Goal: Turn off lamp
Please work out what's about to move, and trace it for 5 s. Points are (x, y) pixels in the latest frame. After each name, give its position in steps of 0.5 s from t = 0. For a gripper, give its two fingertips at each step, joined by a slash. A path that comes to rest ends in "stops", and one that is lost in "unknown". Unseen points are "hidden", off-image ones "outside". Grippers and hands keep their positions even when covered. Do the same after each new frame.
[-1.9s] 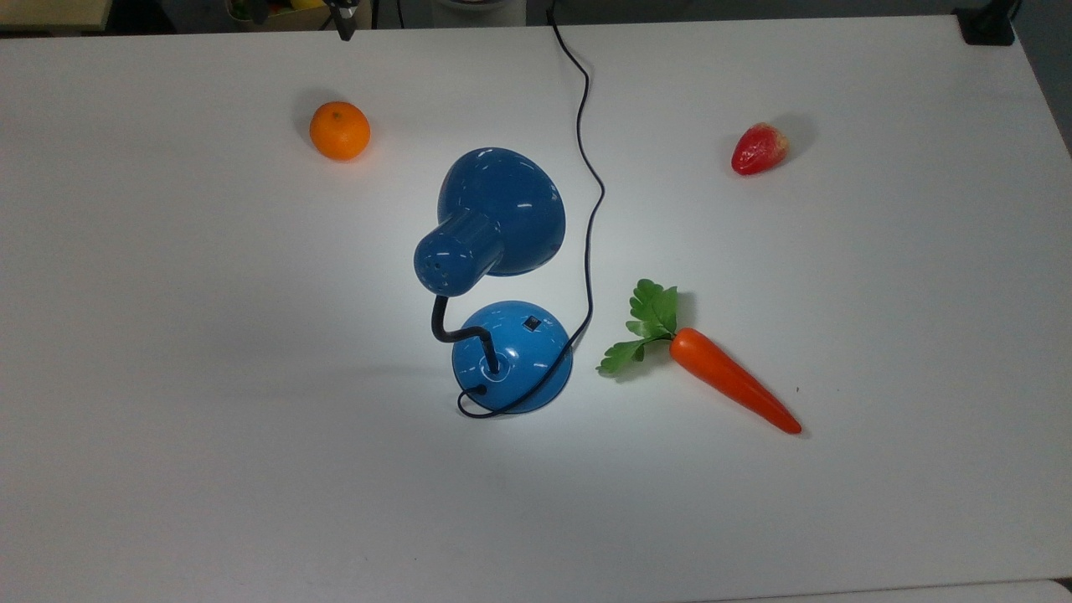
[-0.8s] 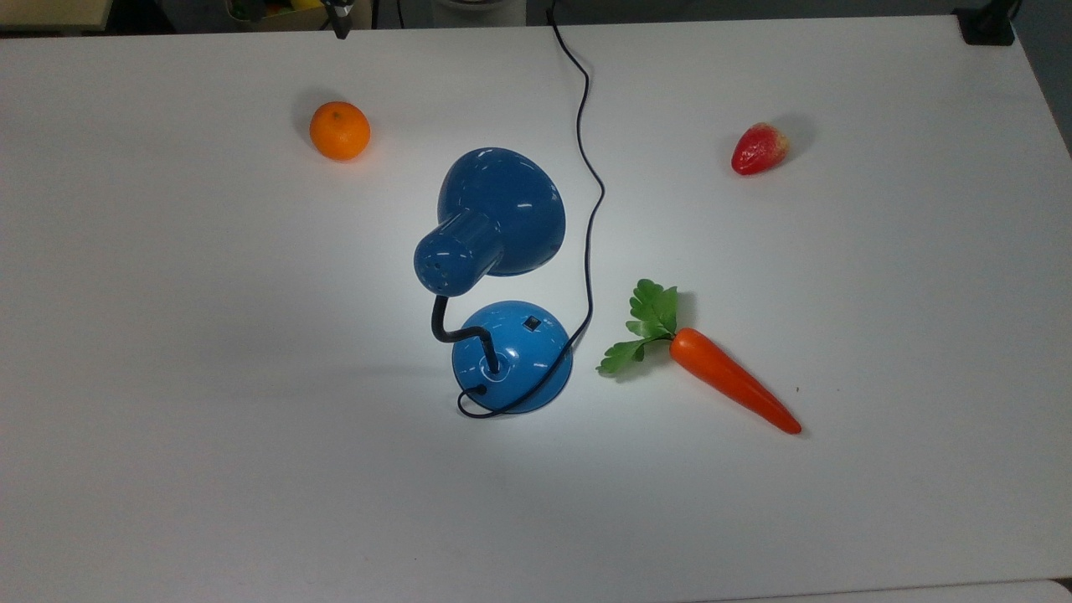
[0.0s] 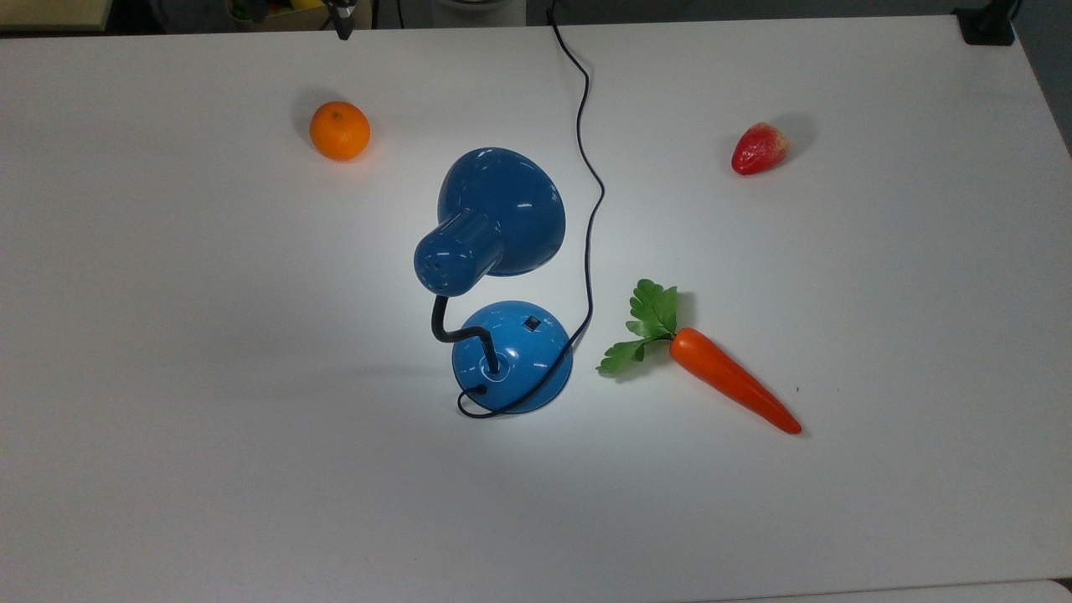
black robot gripper: (258, 20)/(345, 37) (272, 41)/(345, 55) (292, 51)/(331, 58) (313, 52)/(321, 53) (348, 49)/(356, 50) (420, 83)/(428, 83) (460, 149)/(469, 149) (477, 211)/(486, 211) (480, 266)/(487, 267) (485, 289)/(493, 291) (504, 297)/(511, 298)

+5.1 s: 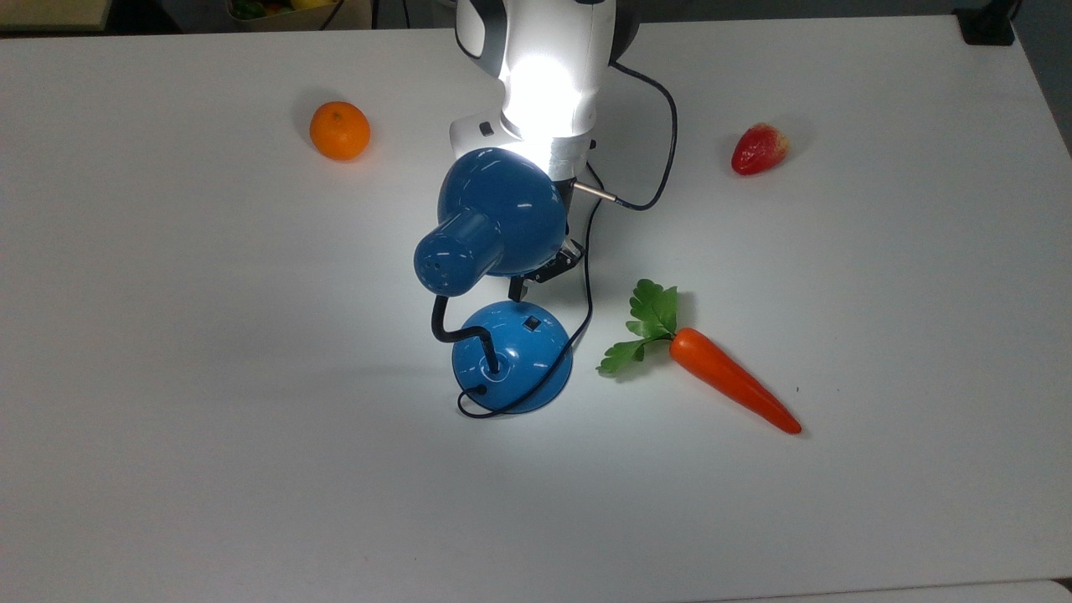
black robot gripper: (511, 298)/(518, 300) (519, 307)/(525, 308) (528, 323)/(535, 325) (531, 325)/(538, 327) (531, 325)/(538, 327) (533, 325)/(540, 326) (532, 317)/(538, 319) (514, 274)/(521, 276) (492, 207)/(500, 209) (449, 133)/(465, 133) (352, 67)/(415, 66)

